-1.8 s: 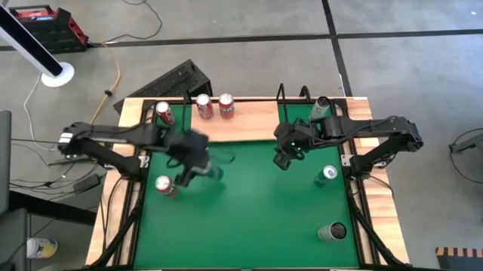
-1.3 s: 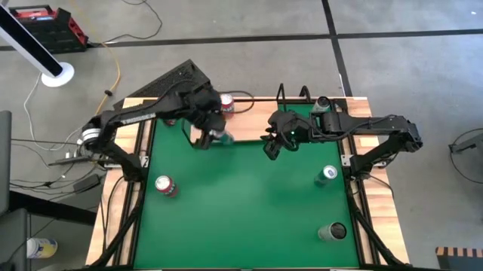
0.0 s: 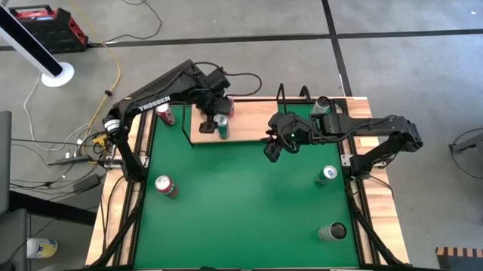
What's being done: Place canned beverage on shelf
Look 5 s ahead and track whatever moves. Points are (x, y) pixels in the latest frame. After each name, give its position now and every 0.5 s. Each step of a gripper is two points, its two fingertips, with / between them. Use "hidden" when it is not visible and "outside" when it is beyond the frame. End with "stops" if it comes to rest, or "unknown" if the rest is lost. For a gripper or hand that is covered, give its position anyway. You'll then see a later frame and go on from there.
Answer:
slim blue and silver can: (223, 127) (223, 127) (223, 127) (223, 127) hidden hidden hidden (248, 101) (250, 103) stops
robot's left gripper: (223, 112)/(220, 127) (198, 112)/(198, 126) (170, 120)/(173, 133) (164, 124)/(166, 136) stops
robot's right gripper: (261, 140)/(266, 133) (242, 130)/(247, 122) (220, 124)/(228, 115) (214, 125)/(224, 112) (215, 130)/(224, 116) (218, 126)/(225, 117) (232, 122)/(239, 112) (242, 103)/(250, 95) (245, 98)/(255, 93) (248, 97)/(259, 93) (245, 101)/(256, 97)

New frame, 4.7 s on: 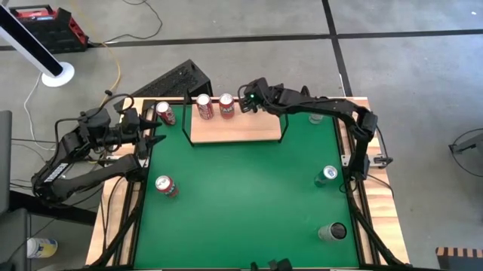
robot's right gripper: (249, 96)/(260, 92) (246, 103)/(257, 98) (245, 102)/(257, 98) (244, 102)/(256, 97) (241, 99)/(256, 91) (253, 84)/(269, 75) (306, 88)/(324, 83) (312, 98)/(329, 98) (315, 101)/(332, 103) (313, 103)/(330, 104) (316, 103)/(328, 104)

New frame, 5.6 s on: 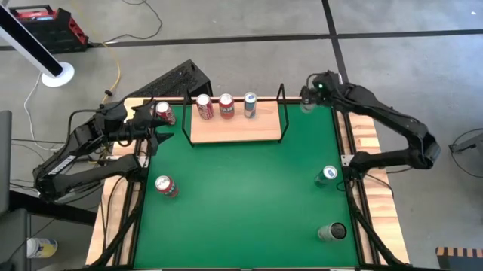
silver can with black top: (311, 99) (297, 72) (277, 87) (271, 95) (268, 99) (270, 102) stops
robot's right gripper: (311, 93)/(323, 93) (298, 67)/(311, 65) (273, 85)/(285, 81) (269, 96)/(280, 91) (265, 94)/(275, 89) stops

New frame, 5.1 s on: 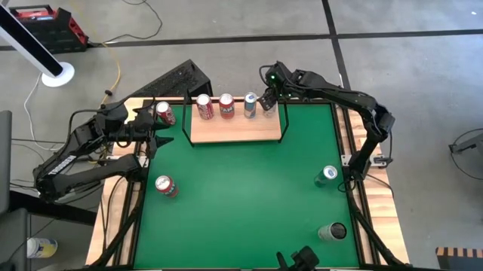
robot's left gripper: (170, 127)/(174, 138) (170, 127)/(174, 138) (170, 127)/(174, 138) (170, 127)/(174, 138) (170, 127)/(174, 138) (170, 127)/(174, 137) (173, 125)/(176, 135) (181, 125)/(183, 136) (179, 119)/(184, 128) (166, 111)/(174, 117) (158, 106)/(168, 109)
robot's right gripper: (265, 98)/(276, 91) (265, 98)/(277, 91) (264, 99)/(277, 91) (267, 94)/(280, 86) (263, 100)/(275, 90) (255, 121)/(264, 108) (268, 141)/(277, 127) (281, 173)/(290, 159) (278, 180)/(286, 165) (272, 173)/(280, 158) (271, 168)/(279, 153)

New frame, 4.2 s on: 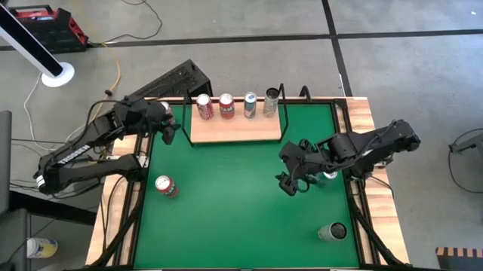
robot's left gripper: (174, 117)/(181, 125) (160, 107)/(170, 111) (162, 107)/(172, 110) (170, 99)/(180, 103) (169, 86)/(178, 94) (162, 91)/(172, 96) (161, 101)/(171, 105) (163, 100)/(171, 106) (167, 101)/(173, 109) (163, 96)/(172, 107) (164, 98)/(172, 110)
robot's right gripper: (276, 177)/(284, 162) (271, 170)/(280, 155) (271, 168)/(279, 153) (271, 168)/(279, 153) (270, 172)/(278, 157) (268, 179)/(275, 163) (267, 175)/(274, 159) (267, 174)/(274, 158) stops

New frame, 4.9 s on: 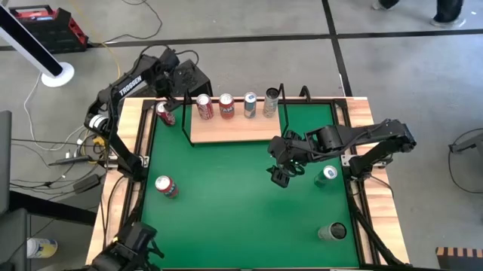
dark red soda can: (165, 114) (165, 114) (165, 114) (165, 114) (165, 112) (165, 110) (165, 108) (163, 114) (174, 123) (193, 139) (199, 155)
robot's left gripper: (164, 96)/(172, 108) (165, 104)/(172, 117) (162, 112)/(168, 123) (162, 112)/(167, 122) (163, 107)/(169, 117) (162, 106)/(168, 116) (157, 102)/(164, 113) (154, 108)/(161, 121) (157, 112)/(163, 127) (199, 137)/(196, 154) (214, 157)/(208, 172)
robot's right gripper: (267, 171)/(273, 154) (267, 172)/(273, 156) (267, 172)/(273, 156) (268, 172)/(273, 156) (267, 169)/(273, 153) (267, 169)/(273, 152) (266, 168)/(272, 152) (262, 162)/(268, 146) (253, 158)/(258, 141) (257, 165)/(262, 149) (257, 180)/(262, 164)

